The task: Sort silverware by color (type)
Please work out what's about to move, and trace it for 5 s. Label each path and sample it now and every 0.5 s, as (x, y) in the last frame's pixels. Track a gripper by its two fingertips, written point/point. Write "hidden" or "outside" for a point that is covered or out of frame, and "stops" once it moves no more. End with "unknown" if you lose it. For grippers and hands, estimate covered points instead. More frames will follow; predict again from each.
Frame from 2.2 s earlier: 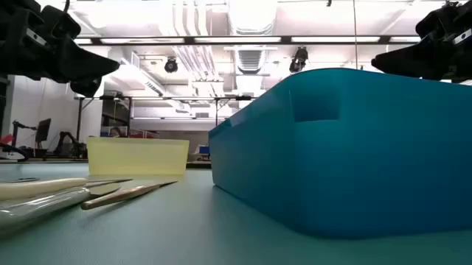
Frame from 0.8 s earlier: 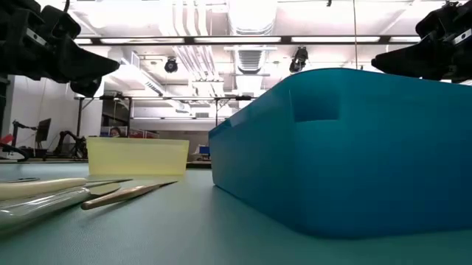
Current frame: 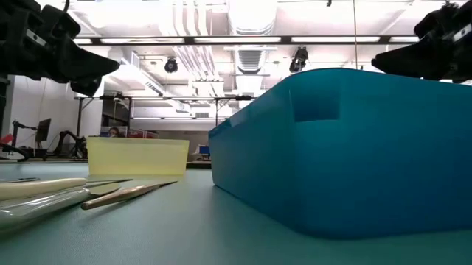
robot's left gripper: (118, 68)/(118, 68) (120, 22)/(120, 22) (135, 23)/(135, 23) (152, 17)/(152, 17) (153, 2)/(153, 2) (154, 2)/(154, 2) (155, 3)/(155, 3) (156, 3)/(156, 3) (156, 3)/(156, 3) (156, 3)/(156, 3) (162, 5)/(162, 5)
robot's right gripper: (372, 75)/(369, 78) (372, 40)/(369, 46) (356, 83)/(357, 88) (424, 123)/(428, 126) outside outside outside outside outside (420, 129)/(422, 130) (343, 49)/(345, 50)

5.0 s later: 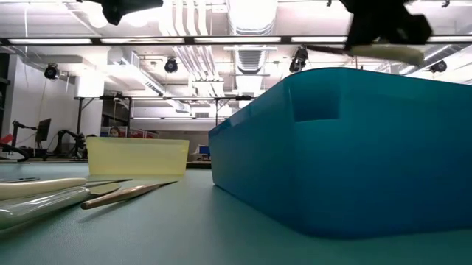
cream-handled knife: (371, 52) (333, 28) (328, 49) (338, 73) hidden hidden hidden hidden hidden hidden hidden
robot's left gripper: (162, 5)/(162, 5) (157, 3)/(157, 3) (155, 4)/(155, 4) (151, 2)/(151, 2) (151, 2)/(151, 2) (150, 1)/(150, 1) outside (152, 19)/(152, 19) (139, 53)/(139, 53) (94, 44)/(94, 44) (37, 45)/(37, 45)
robot's right gripper: (343, 49)/(345, 50) (306, 44)/(308, 46) (290, 81)/(294, 83) (296, 105)/(300, 106) (295, 124)/(301, 125) (287, 126)/(301, 129) (273, 90)/(290, 99) (271, 51)/(273, 55) (285, 25)/(285, 28) (297, 16)/(296, 18) (296, 35)/(296, 37)

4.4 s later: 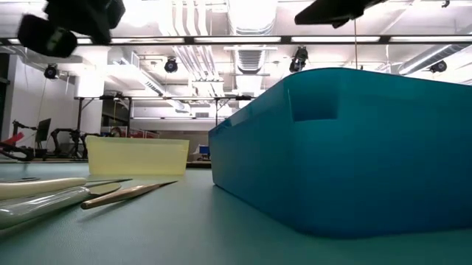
robot's left gripper: (104, 45)/(104, 45) (58, 43)/(58, 43) outside outside outside outside outside outside outside outside outside
robot's right gripper: (296, 19)/(295, 21) (296, 26)/(296, 28) (286, 36)/(286, 37) (289, 41)/(289, 43) (289, 40)/(289, 41) (289, 40)/(289, 42) (290, 42)/(290, 43) (290, 42)/(290, 44) (291, 43)/(291, 45) (293, 47)/(292, 48) (293, 47)/(293, 48)

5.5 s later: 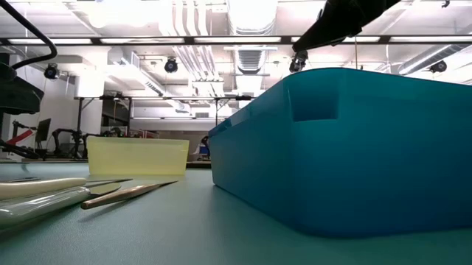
copper-colored knife: hidden hidden (27, 105) (91, 100) (134, 118) hidden hidden hidden hidden hidden hidden
robot's left gripper: outside outside (48, 101)/(48, 101) (118, 89)/(118, 89) (135, 95)/(136, 95) (141, 88)/(141, 88) (146, 93)/(146, 93) (150, 113)/(150, 113) (146, 142)/(146, 142) (147, 151)/(147, 151) (150, 156)/(150, 156)
robot's right gripper: (293, 48)/(293, 49) (295, 50)/(294, 51) (294, 49)/(293, 50) (280, 79)/(280, 79) (276, 97)/(277, 97) (272, 84)/(273, 84) (271, 77)/(272, 77) stops

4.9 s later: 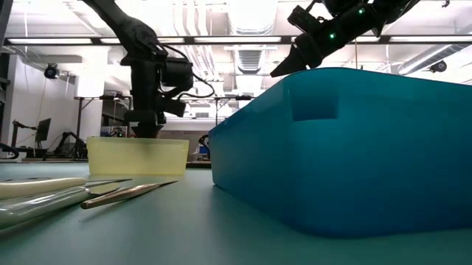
robot's left gripper: (150, 156)/(150, 156) (151, 157)/(151, 157) (143, 166)/(143, 166) (148, 166)/(148, 166) (151, 160)/(151, 160) (148, 160)/(148, 160) (147, 163)/(147, 163) (142, 164)/(142, 164) (144, 167)/(144, 167) (159, 165)/(159, 165) (155, 162)/(155, 162)
robot's right gripper: (271, 75)/(271, 75) (271, 75)/(272, 75) (272, 76)/(272, 76) (272, 76)/(272, 76) (272, 77)/(272, 76) (275, 83)/(276, 82) (270, 73)/(270, 72) (263, 55)/(264, 55) (261, 46)/(262, 46) (265, 54)/(266, 53) (266, 57)/(267, 57)

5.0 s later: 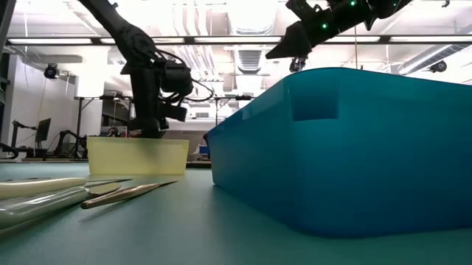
robot's left gripper: (155, 162)/(155, 162) (164, 168)/(164, 168) (169, 162)/(169, 162) (177, 132)/(177, 132) (197, 89)/(197, 89) (200, 85)/(200, 85) (198, 75)/(198, 75) (196, 59)/(196, 59) stops
robot's right gripper: (266, 57)/(267, 57) (267, 60)/(268, 60) (268, 62)/(269, 61) (267, 59)/(268, 60) (264, 63)/(266, 65) (294, 79)/(297, 81) (371, 76)/(373, 79) (436, 116)/(439, 119) outside outside outside

